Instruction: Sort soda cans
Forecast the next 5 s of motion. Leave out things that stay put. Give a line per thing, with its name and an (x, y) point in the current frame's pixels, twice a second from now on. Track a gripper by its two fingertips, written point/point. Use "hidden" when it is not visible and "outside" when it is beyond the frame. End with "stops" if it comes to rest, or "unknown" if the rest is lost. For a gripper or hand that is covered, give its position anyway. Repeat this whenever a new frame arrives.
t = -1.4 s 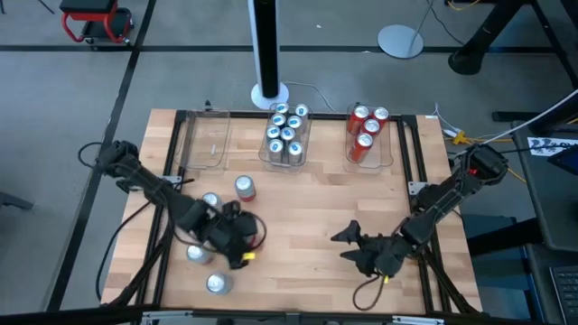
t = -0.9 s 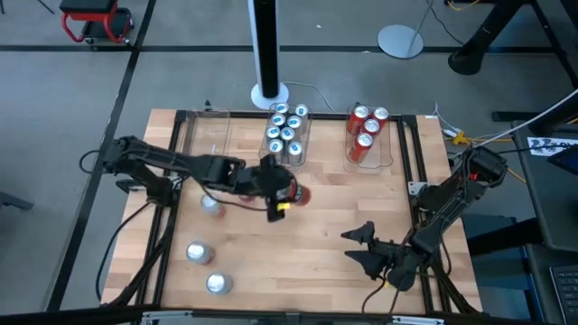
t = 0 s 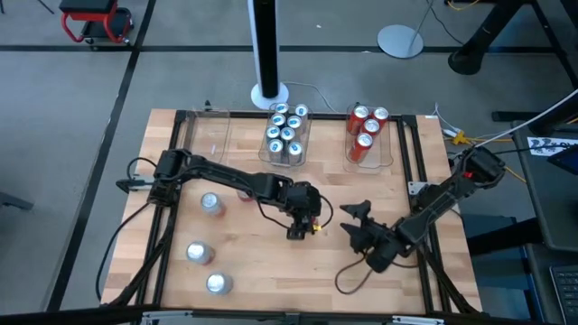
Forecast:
red soda can: (309, 221) (309, 221) (309, 221) (309, 221) (309, 221) (309, 221) (309, 221) (309, 221) (320, 209) (349, 178) (378, 147)
robot's left gripper: (313, 210)/(311, 227) (317, 207)/(314, 229) (308, 202)/(305, 227) (279, 216)/(277, 238) (272, 214)/(270, 236) stops
robot's right gripper: (342, 225)/(341, 209) (341, 220)/(339, 205) (343, 227)/(338, 211) (335, 233)/(328, 216) (322, 224)/(310, 206) (311, 232)/(300, 209) (313, 233)/(300, 212) (312, 234)/(301, 215) (323, 219)/(313, 203) (369, 168)/(367, 149) (378, 154)/(379, 137)

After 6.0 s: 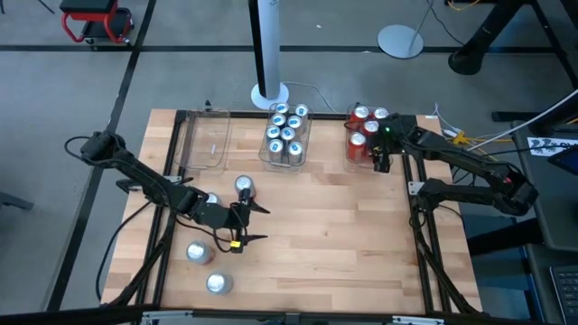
robot's left gripper: (270, 214)/(268, 236) (270, 214)/(268, 236) (270, 214)/(268, 236) (270, 214)/(268, 236) (272, 206)/(271, 228) (274, 199)/(275, 220) (270, 179)/(275, 203) (258, 167)/(269, 189) (241, 169)/(256, 185) (241, 177)/(256, 193) (241, 180)/(253, 192)
robot's right gripper: (369, 156)/(371, 140) (373, 152)/(375, 135) (376, 152)/(378, 132) (377, 150)/(379, 131) (359, 133)/(359, 113) (332, 168)/(329, 151) (334, 199)/(331, 184) (338, 200)/(337, 185) stops

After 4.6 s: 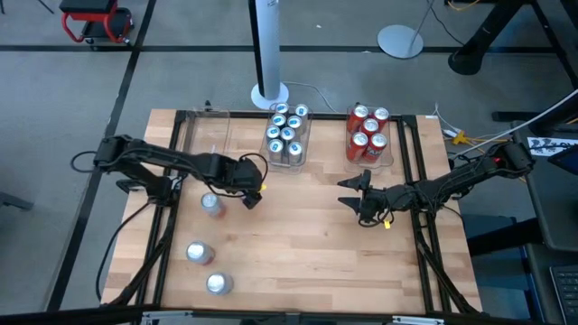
silver and pink can: hidden hidden hidden hidden (207, 117) (204, 120) (203, 124) stops
robot's left gripper: (241, 177)/(256, 194) (242, 180)/(252, 192) (238, 160)/(250, 173) (214, 119)/(230, 129) (203, 108)/(220, 115) (199, 114)/(215, 119) (194, 119)/(210, 124) (194, 118)/(212, 124) (193, 117)/(210, 124) (197, 110)/(216, 117) (220, 152)/(234, 165)

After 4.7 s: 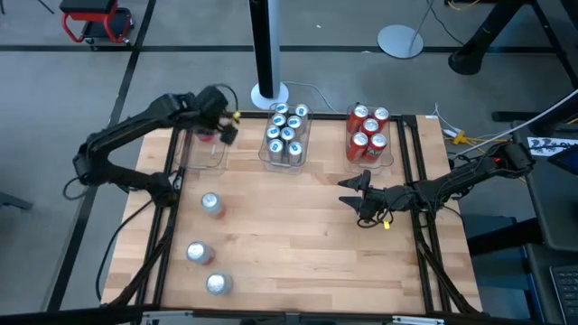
silver and orange can: (213, 205) (213, 205) (213, 205) (213, 205) (213, 205) (219, 192) (232, 163) hidden hidden (218, 119) (216, 120)
robot's left gripper: (214, 120)/(230, 129) (219, 170)/(232, 184) (204, 188)/(220, 200) (208, 195)/(223, 206) (208, 199)/(223, 210) (213, 197)/(224, 209) (223, 157)/(236, 169) (205, 120)/(222, 128) (207, 116)/(223, 123) (207, 117)/(222, 122) (204, 123)/(220, 128)

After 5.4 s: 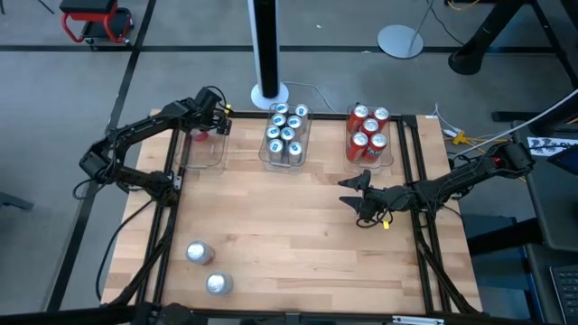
robot's left gripper: (205, 121)/(221, 126) (204, 120)/(221, 125) (203, 120)/(220, 125) (203, 121)/(220, 126) (216, 123)/(231, 132) (237, 168)/(243, 185) (219, 216)/(222, 235) (211, 227)/(219, 243) (191, 235)/(201, 250) stops

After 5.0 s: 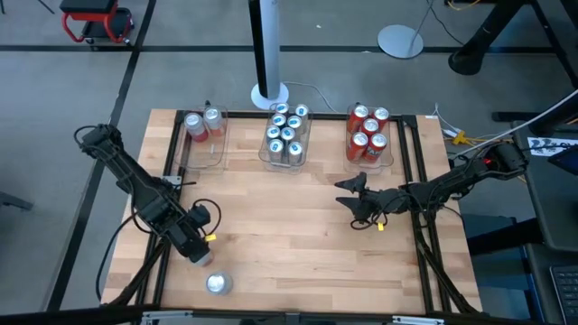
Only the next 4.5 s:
robot's left gripper: (193, 234)/(203, 250) (190, 235)/(201, 250) (219, 205)/(226, 217) (236, 200)/(237, 202) (241, 180)/(244, 185) (236, 178)/(242, 187) (237, 179)/(248, 199) (219, 205)/(225, 229) (190, 237)/(198, 261) (195, 248)/(203, 271)

